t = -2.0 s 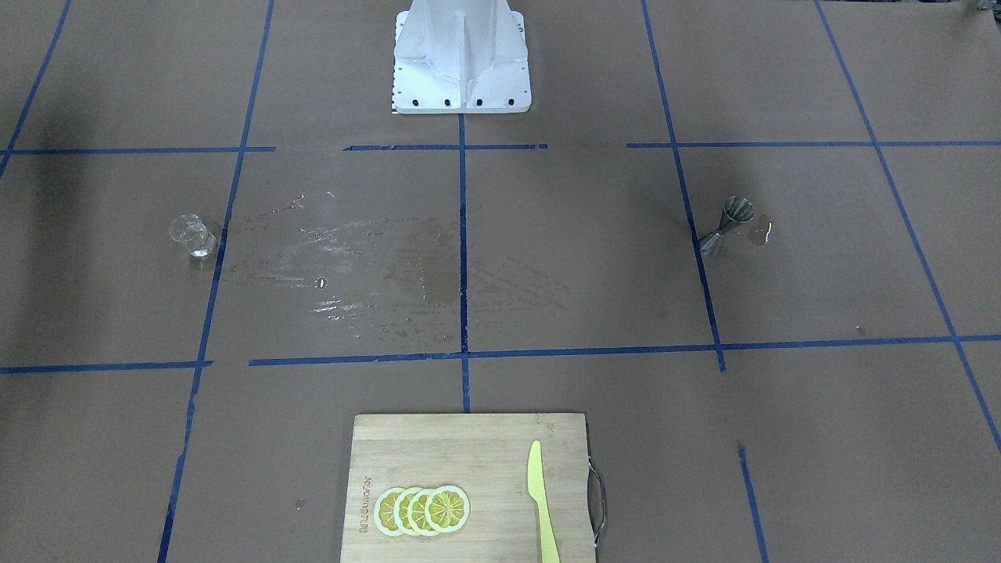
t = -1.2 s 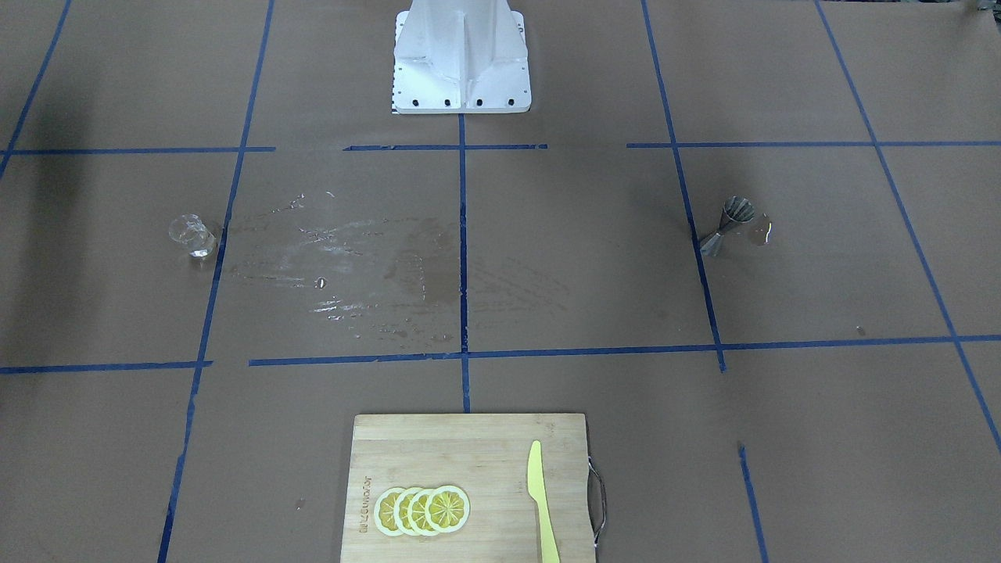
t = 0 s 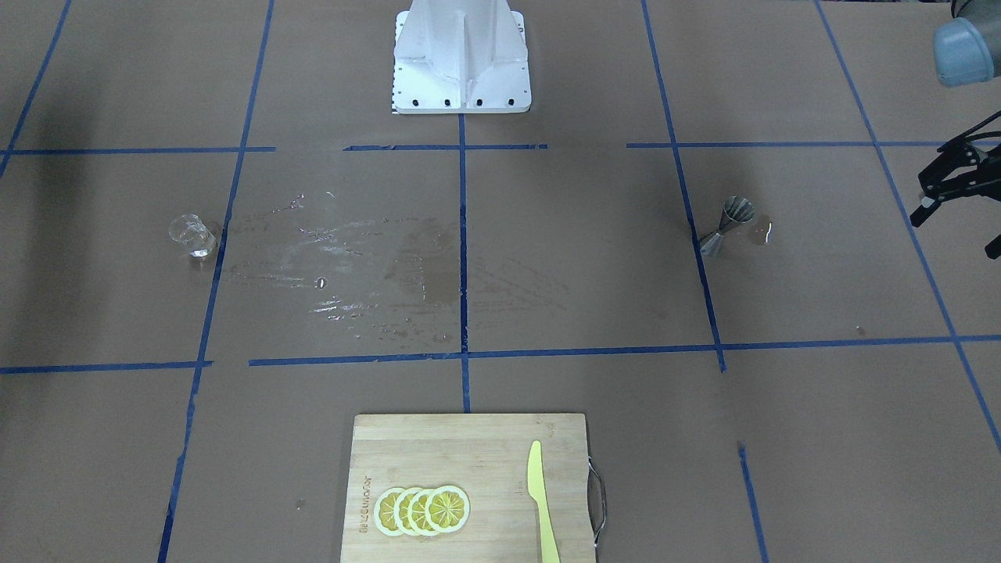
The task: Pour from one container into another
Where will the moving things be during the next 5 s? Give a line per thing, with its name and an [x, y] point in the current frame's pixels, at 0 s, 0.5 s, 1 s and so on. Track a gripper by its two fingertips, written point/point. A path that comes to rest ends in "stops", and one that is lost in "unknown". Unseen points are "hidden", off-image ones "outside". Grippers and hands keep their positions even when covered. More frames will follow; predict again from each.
robot's left gripper: [985, 254]/[915, 225] [918, 262]/[853, 239] [849, 253]/[788, 238] [809, 233]/[749, 228] [795, 212]/[736, 209] [778, 192]/[724, 188] [762, 188]/[710, 183] [762, 195]/[710, 192] [751, 206]/[701, 204] [765, 219]/[713, 219] [762, 234]/[711, 236]

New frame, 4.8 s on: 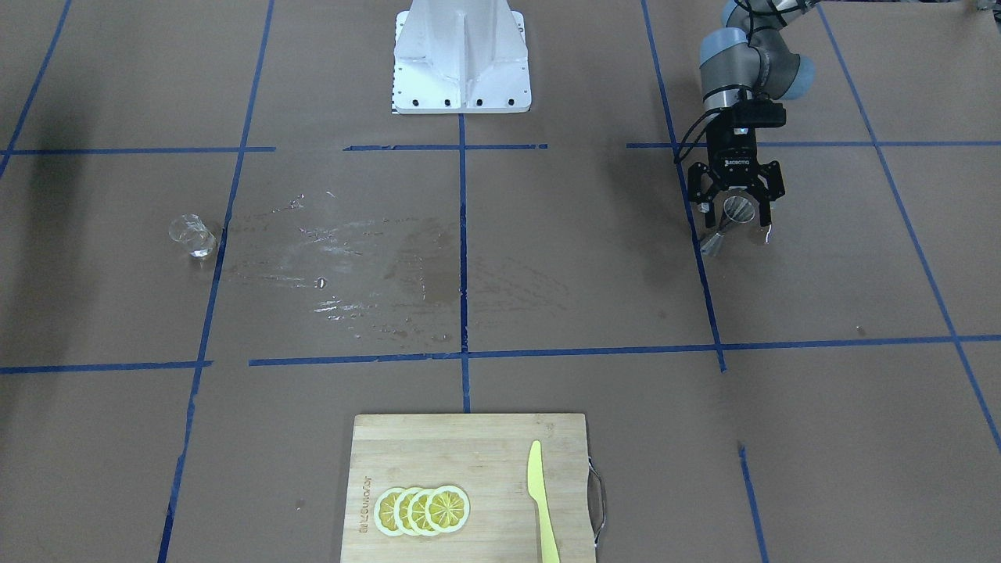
steel double-cone jigger: [727, 225] [727, 225] [727, 225] [723, 224] [690, 214] [657, 204] [615, 204] [570, 208] [548, 210] stops
robot's left gripper: [765, 227]/[713, 228] [759, 239]/[712, 241] [748, 243]/[709, 245] [728, 248]/[713, 248] [727, 245]/[714, 244] [667, 233]/[653, 231] [575, 236]/[562, 232] [550, 239]/[537, 235] stops
robot's right gripper: outside outside outside outside outside [10, 197]/outside [133, 188]/[69, 214] [233, 192]/[174, 207] [257, 173]/[203, 177] [252, 172]/[200, 177] [234, 196]/[181, 198]

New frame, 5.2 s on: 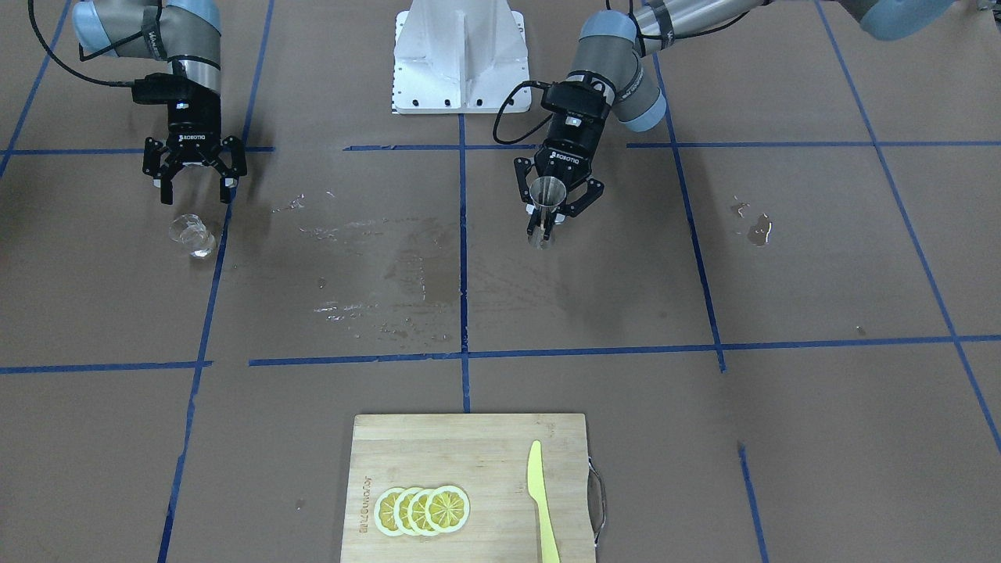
small clear glass cup: [192, 236] [192, 236] [192, 236] [192, 236] [192, 236] [210, 227] [236, 214] [278, 199] [340, 180] [372, 164] [390, 162]
steel double-cone jigger: [546, 210] [546, 210] [546, 211] [546, 211] [546, 211] [545, 211] [544, 210] [536, 209] [516, 210] [486, 219] [466, 223]
robot's left gripper: [544, 239]/[531, 235] [544, 239]/[531, 235] [544, 239]/[531, 235] [544, 240]/[532, 236] [545, 240]/[533, 236] [546, 241]/[533, 236] [545, 240]/[532, 236] [539, 238]/[527, 234] [518, 238]/[506, 233] [486, 249]/[475, 244] [460, 253]/[449, 247]
robot's right gripper: [227, 204]/[173, 205] [228, 231]/[175, 229] [220, 242]/[166, 238] [221, 244]/[168, 240] [223, 246]/[173, 242] [213, 251]/[184, 248] [237, 235]/[206, 237] [307, 211]/[273, 216] [372, 191]/[338, 198] [409, 173]/[373, 178] [415, 173]/[379, 177]

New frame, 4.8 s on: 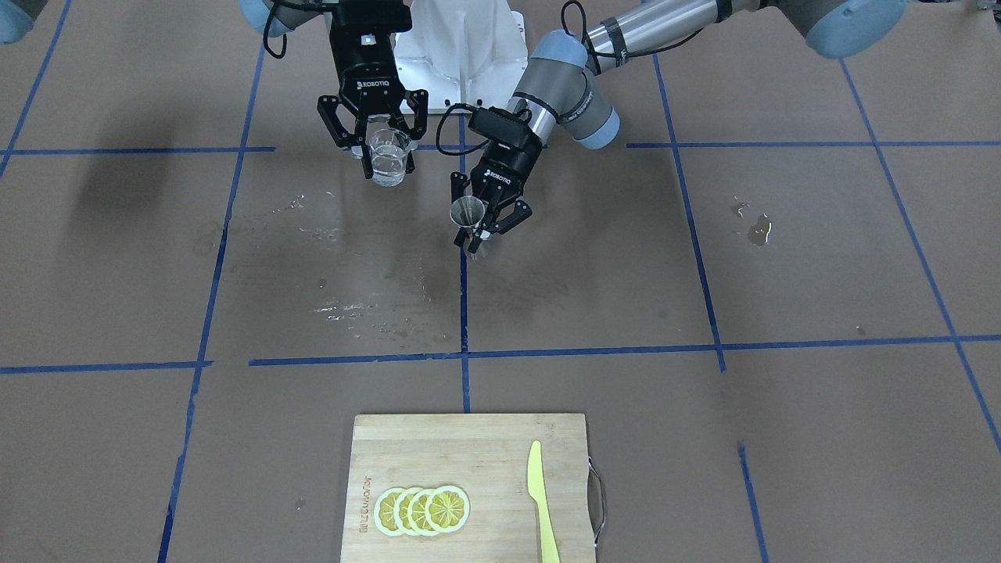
small clear glass cup: [388, 156] [392, 167] [396, 176] [396, 179] [397, 182] stops
steel double-cone jigger: [471, 224] [461, 223] [452, 222] [446, 221] [440, 219] [436, 219] stops
robot's left gripper: [470, 252]/[459, 247] [455, 252]/[444, 246] [449, 250]/[438, 245] [444, 251]/[433, 245] [437, 249]/[426, 243] [434, 249]/[424, 243] stops
robot's right gripper: [411, 170]/[375, 174] [413, 181]/[377, 183] [415, 191]/[381, 190] [415, 193]/[382, 192] [407, 199]/[377, 197] [404, 201]/[377, 198] [401, 202]/[375, 199] stops

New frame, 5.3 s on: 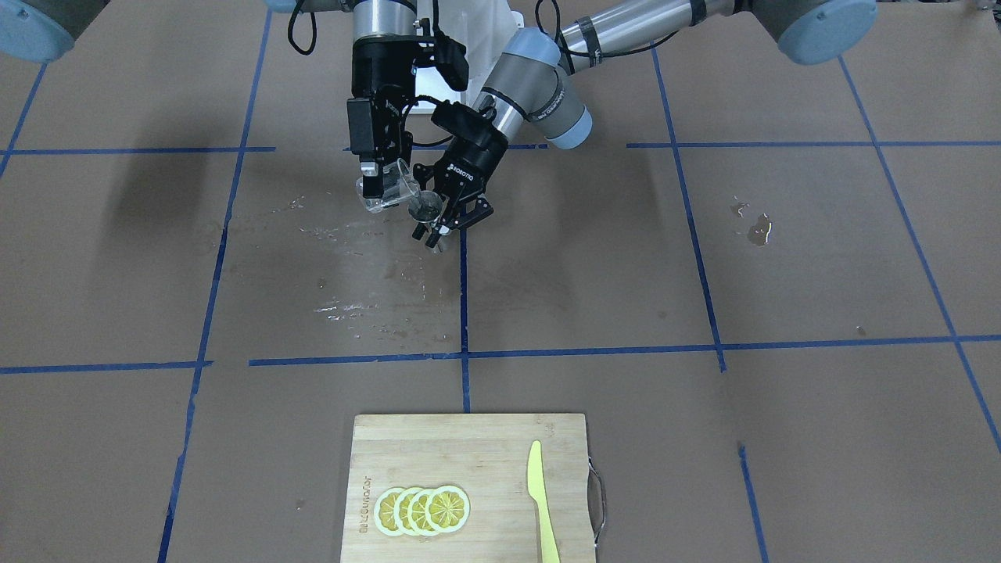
small clear glass cup: [388, 186] [391, 183] [394, 180] [377, 186] [332, 206] [314, 215] [311, 219] stops
steel double-cone jigger: [430, 219] [437, 220] [443, 220] [501, 219] [631, 217] [745, 210] [789, 210] [778, 217] [767, 224] [759, 228] [753, 229]
robot's left gripper: [427, 247]/[417, 241] [427, 247]/[417, 241] [428, 247]/[417, 241] [478, 246]/[467, 239] [606, 250]/[594, 244] [757, 232]/[744, 228] [798, 239]/[785, 236] [774, 250]/[762, 248] [764, 254]/[752, 252] [753, 252]/[741, 250] [746, 256]/[734, 253]
robot's right gripper: [391, 204]/[375, 197] [389, 204]/[374, 197] [402, 201]/[375, 195] [403, 201]/[365, 204] [350, 224]/[312, 227] [334, 233]/[295, 236] [335, 234]/[297, 237] stops

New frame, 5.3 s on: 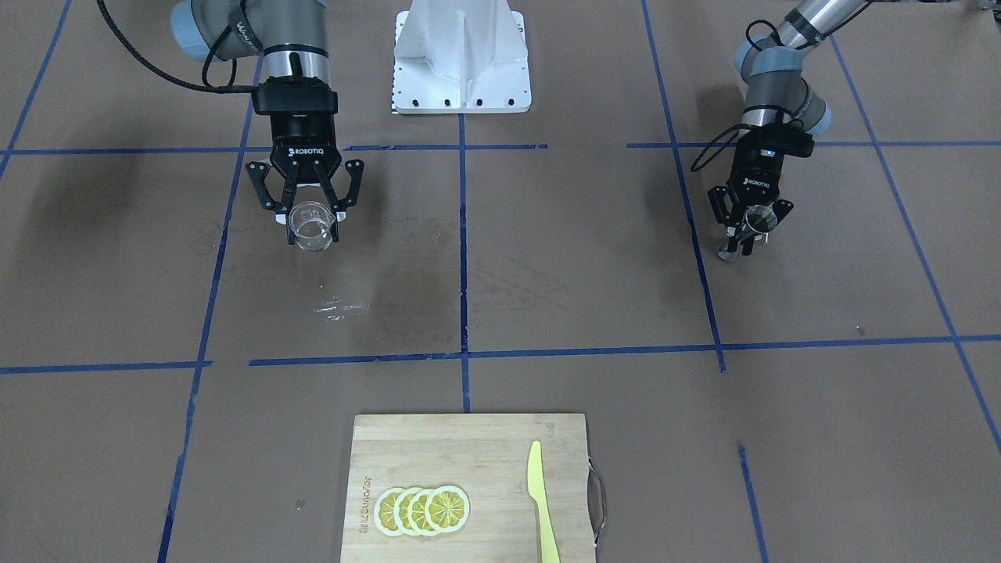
small clear glass cup: [313, 227] [314, 226] [316, 225] [316, 225] [317, 224] [314, 225] [308, 228] [246, 239] [195, 248] stops
robot's left gripper: [745, 256]/[733, 253] [743, 255]/[731, 253] [742, 255]/[730, 253] [744, 256]/[722, 251] [751, 250]/[702, 235] [755, 224]/[708, 206] [816, 199]/[769, 179] [928, 204]/[870, 186] outside/[937, 190] stops
robot's right gripper: [335, 241]/[297, 244] [336, 241]/[298, 243] [339, 239]/[301, 242] [339, 239]/[301, 242] [340, 239]/[302, 242] [341, 239]/[303, 242] [331, 243]/[294, 245] [271, 255]/[235, 255] [212, 267]/[178, 268] [197, 273]/[166, 277] [214, 263]/[178, 268]

